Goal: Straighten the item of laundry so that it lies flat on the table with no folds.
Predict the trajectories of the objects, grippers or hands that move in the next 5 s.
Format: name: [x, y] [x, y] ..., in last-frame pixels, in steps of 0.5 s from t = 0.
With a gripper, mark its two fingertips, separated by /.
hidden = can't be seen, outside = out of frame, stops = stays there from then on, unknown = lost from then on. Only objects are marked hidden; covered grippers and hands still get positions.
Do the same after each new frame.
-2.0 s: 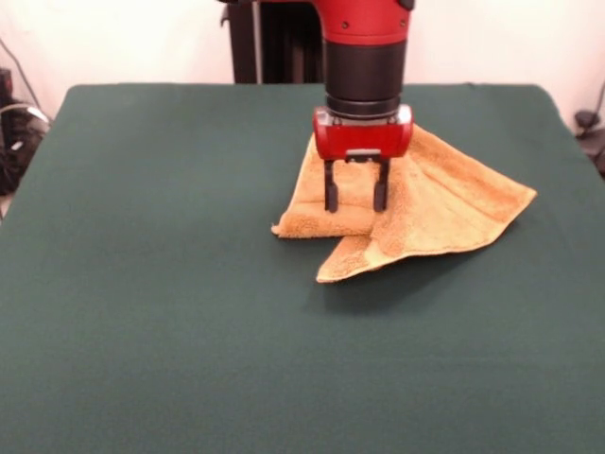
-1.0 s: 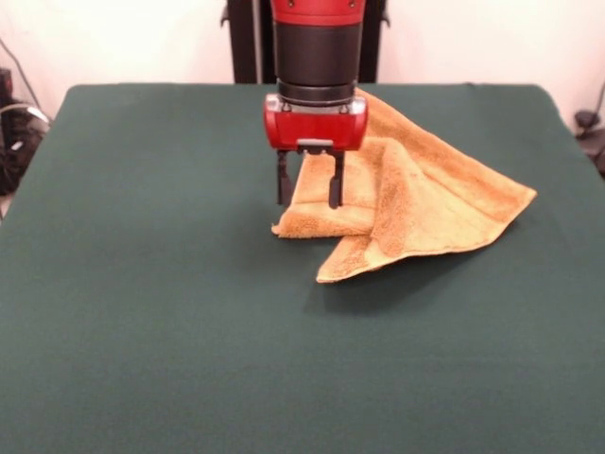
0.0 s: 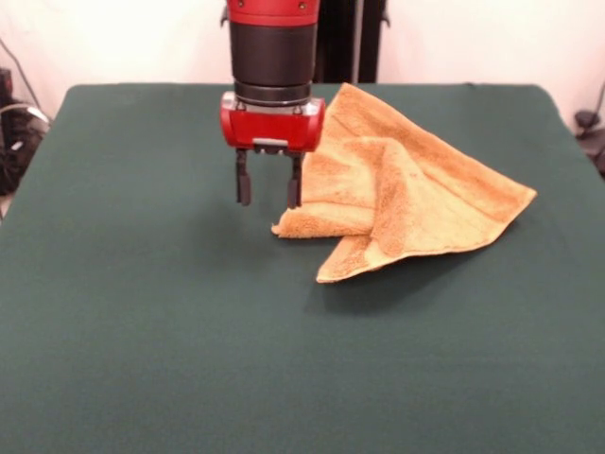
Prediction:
gripper: [289, 205]/[253, 202] [295, 207]/[259, 204] [301, 211]/[267, 208] [302, 211]/[267, 209] [312, 215]/[278, 213] [317, 220]/[284, 218] [315, 220]/[290, 219] [304, 221]/[304, 221] stops

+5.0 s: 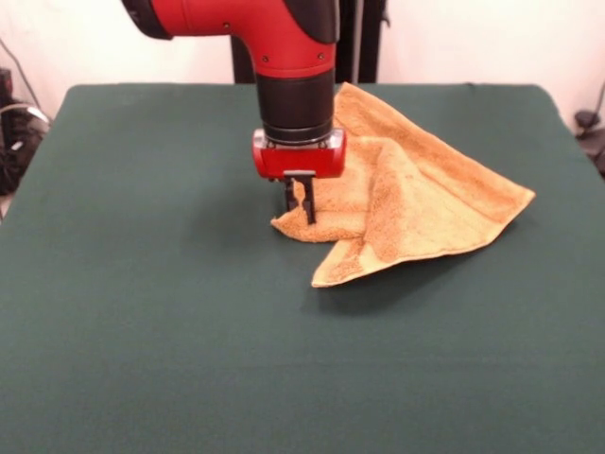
orange towel: [394, 193] [394, 193] [394, 193] [394, 193] [394, 193] [386, 194] [373, 195] [360, 197] [355, 197] [345, 200] [338, 202]
gripper: [303, 223]/[303, 223] [303, 223]/[303, 223] [303, 223]/[303, 223] [303, 223]/[303, 223] [303, 222]/[303, 222] [296, 222]/[296, 222] [280, 222]/[280, 222] [261, 221]/[261, 221] [258, 217]/[258, 217] [244, 205]/[244, 205] [239, 189]/[239, 189]

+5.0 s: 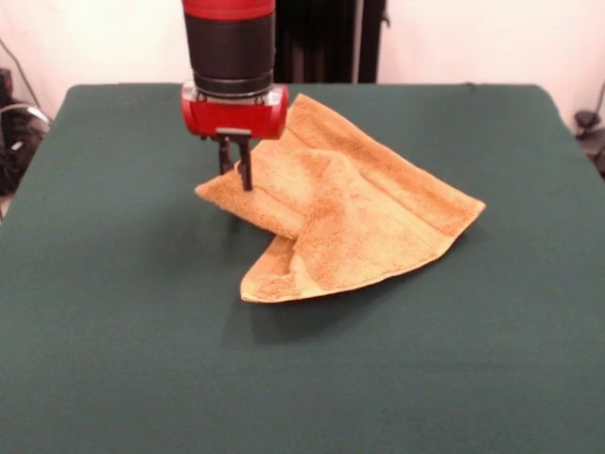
orange towel: [338, 202] [334, 201] [326, 201] [322, 201] [324, 201] [320, 204] [314, 206] [311, 208] stops
gripper: [239, 189]/[239, 189] [234, 177]/[234, 177] [220, 181]/[220, 181] [217, 178]/[217, 178] [236, 164]/[236, 164] [251, 149]/[251, 149] [248, 146]/[248, 146] [229, 167]/[229, 167] [213, 171]/[213, 171] [220, 166]/[220, 166] [232, 153]/[232, 153]

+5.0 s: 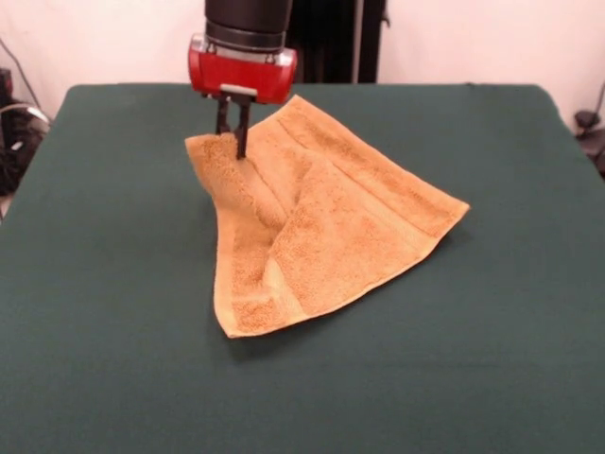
orange towel: [308, 211] [303, 214] [297, 216] [291, 222] stops
gripper: [232, 153]/[232, 153] [242, 134]/[242, 134] [223, 131]/[223, 131] [181, 153]/[181, 153] [190, 169]/[190, 169] [197, 172]/[197, 172] [199, 174]/[199, 174] [202, 175]/[202, 175] [202, 173]/[202, 173] [194, 171]/[194, 171] [189, 174]/[189, 174]

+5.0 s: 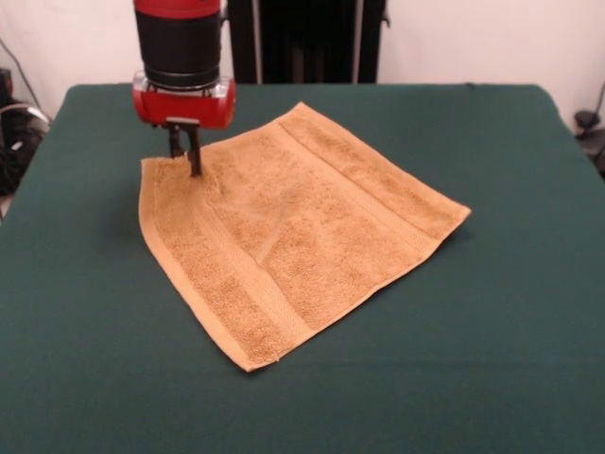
gripper: [189, 174]/[189, 174] [194, 175]/[179, 173] [204, 177]/[169, 174] [207, 178]/[172, 175] [201, 145]/[164, 140] [163, 127]/[126, 120] [167, 134]/[129, 127] [193, 162]/[157, 158] [212, 180]/[176, 178] [233, 200]/[199, 199] [239, 211]/[206, 211]

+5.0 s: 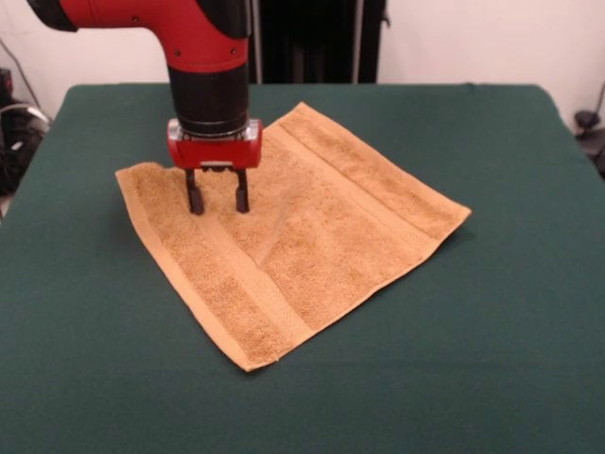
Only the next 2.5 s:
gripper: [239, 211]/[206, 211] [238, 212]/[205, 212] [237, 212]/[204, 212] [201, 218]/[166, 218] [182, 227]/[146, 228] [187, 225]/[150, 226]

